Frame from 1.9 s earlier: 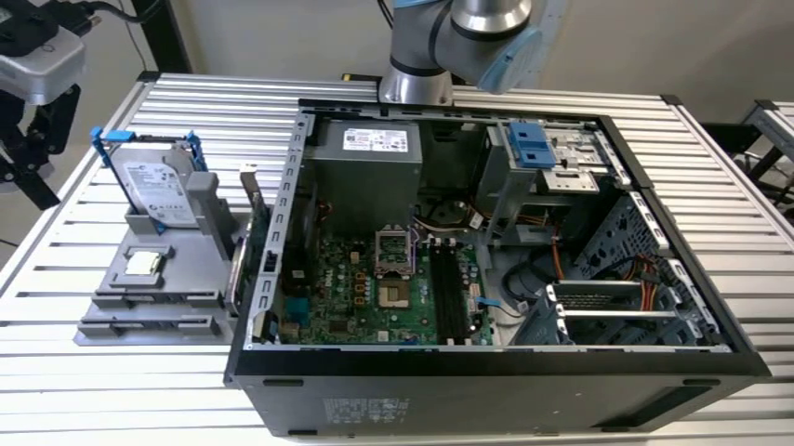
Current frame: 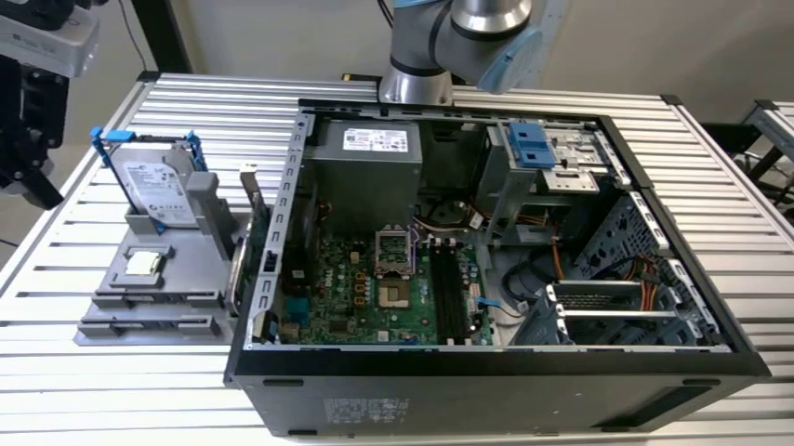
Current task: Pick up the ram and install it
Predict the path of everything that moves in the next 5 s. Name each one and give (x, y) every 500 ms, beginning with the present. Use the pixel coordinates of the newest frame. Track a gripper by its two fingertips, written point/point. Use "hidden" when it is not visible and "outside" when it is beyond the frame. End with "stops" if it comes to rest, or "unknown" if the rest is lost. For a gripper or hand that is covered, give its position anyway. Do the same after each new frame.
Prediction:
gripper: (45, 198)/(45, 198) (46, 198)/(46, 198) (45, 199)/(45, 199) (45, 199)/(45, 199) (44, 199)/(44, 199) (43, 200)/(43, 200) (42, 200)/(42, 200) (42, 200)/(42, 200) (42, 200)/(42, 200) (42, 200)/(42, 200) (52, 153)/(11, 232)

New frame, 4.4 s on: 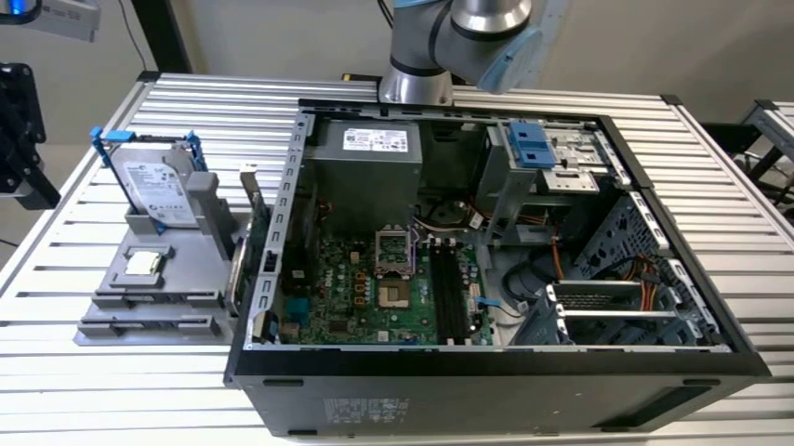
gripper: (42, 200)/(42, 200) (52, 153)/(11, 232) (51, 153)/(12, 232) (51, 153)/(12, 232) (51, 153)/(12, 232) (54, 155)/(13, 233) (59, 159)/(16, 238) (62, 164)/(20, 242) (64, 168)/(23, 246) (67, 171)/(26, 249) (70, 174)/(28, 252)

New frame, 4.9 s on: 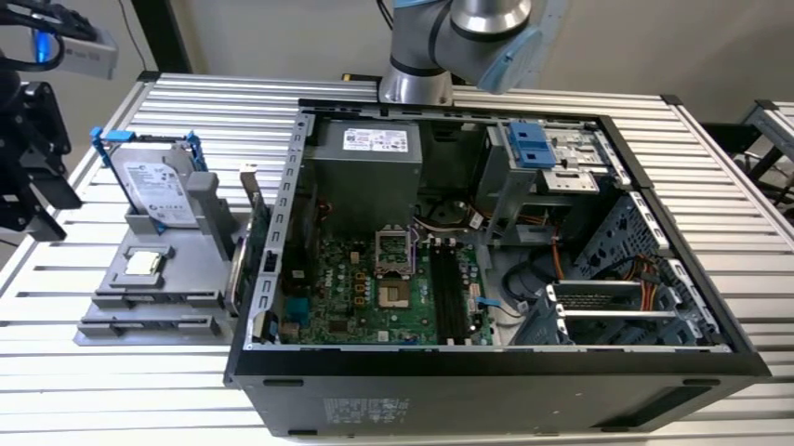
gripper: (69, 173)/(28, 251) (71, 175)/(29, 253) (74, 178)/(32, 256) (76, 181)/(36, 259) (79, 185)/(40, 261) (81, 188)/(42, 264) (83, 191)/(45, 267) (86, 195)/(49, 271) (89, 200)/(53, 275) (93, 204)/(57, 280) (96, 209)/(62, 284)

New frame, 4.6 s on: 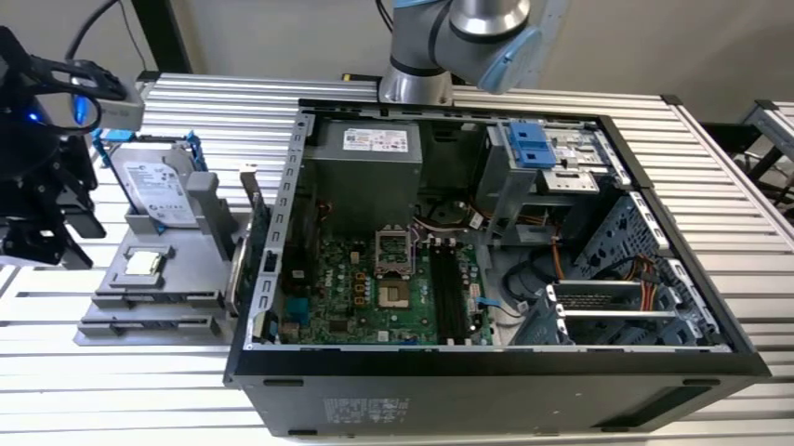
gripper: (93, 205)/(58, 281) (97, 210)/(62, 285) (100, 215)/(67, 289) (103, 219)/(70, 293) (105, 223)/(73, 297) (108, 227)/(77, 301) (112, 233)/(82, 305) (116, 239)/(86, 312) (118, 246)/(87, 320) (120, 254)/(90, 328) (125, 262)/(95, 336)

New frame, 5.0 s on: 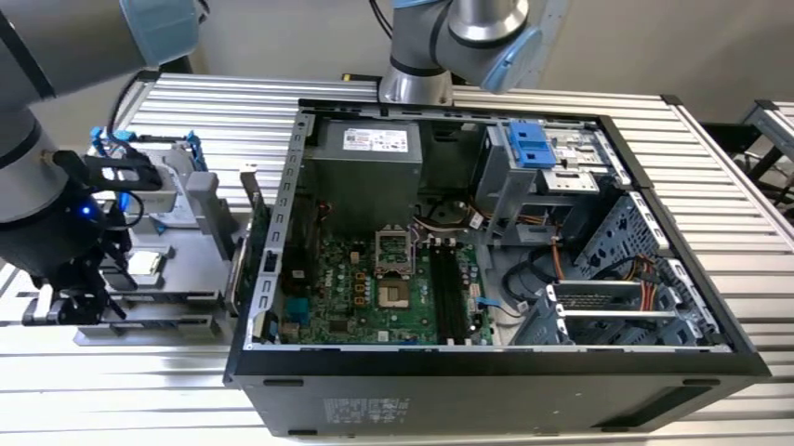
gripper: (125, 262)/(95, 336) (133, 267)/(104, 340) (137, 271)/(106, 344) (138, 273)/(109, 346) (138, 276)/(111, 348) (139, 278)/(113, 350) (139, 281)/(113, 352) stops

